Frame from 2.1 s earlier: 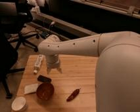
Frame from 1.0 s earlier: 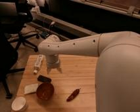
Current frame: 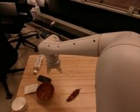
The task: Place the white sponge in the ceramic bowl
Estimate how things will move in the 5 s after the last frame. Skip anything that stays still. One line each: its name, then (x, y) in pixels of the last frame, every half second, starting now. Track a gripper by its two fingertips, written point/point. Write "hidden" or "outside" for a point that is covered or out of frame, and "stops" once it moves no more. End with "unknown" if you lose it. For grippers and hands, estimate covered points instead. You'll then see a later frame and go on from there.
robot's right gripper: (49, 73)/(63, 72) (49, 73)/(63, 72) (49, 73)/(63, 72) (49, 73)/(63, 72) (49, 73)/(63, 72) (49, 73)/(63, 72) (48, 74)/(60, 68) (40, 78)/(49, 67) (33, 84)/(39, 71) (34, 86)/(37, 73) (34, 86)/(37, 73)

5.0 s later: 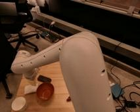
white sponge: (32, 89) (32, 89) (32, 89) (32, 89) (32, 89) (32, 89) (31, 89) (31, 89) (31, 89) (30, 88) (28, 86)
robot's right gripper: (34, 86)/(37, 73) (32, 86)/(35, 73) (27, 91)/(26, 78) (29, 92)/(26, 80) (30, 92)/(27, 80) (31, 95)/(29, 83) (31, 95)/(30, 82) (31, 94)/(31, 82) (29, 95)/(29, 83) (29, 92)/(29, 86) (28, 88)/(28, 87)

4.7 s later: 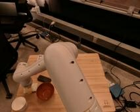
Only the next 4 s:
white sponge: (30, 88) (26, 84) (26, 82) (35, 84) (43, 88) (44, 91) (45, 90) (44, 90) (44, 91)
robot's right gripper: (29, 90)/(29, 87) (27, 86)/(27, 85) (22, 84)/(21, 83) (32, 85)/(32, 84) (41, 90)/(41, 87) (42, 93)/(42, 90) (43, 96)/(43, 84) (42, 99)/(42, 82) (42, 98)/(41, 81)

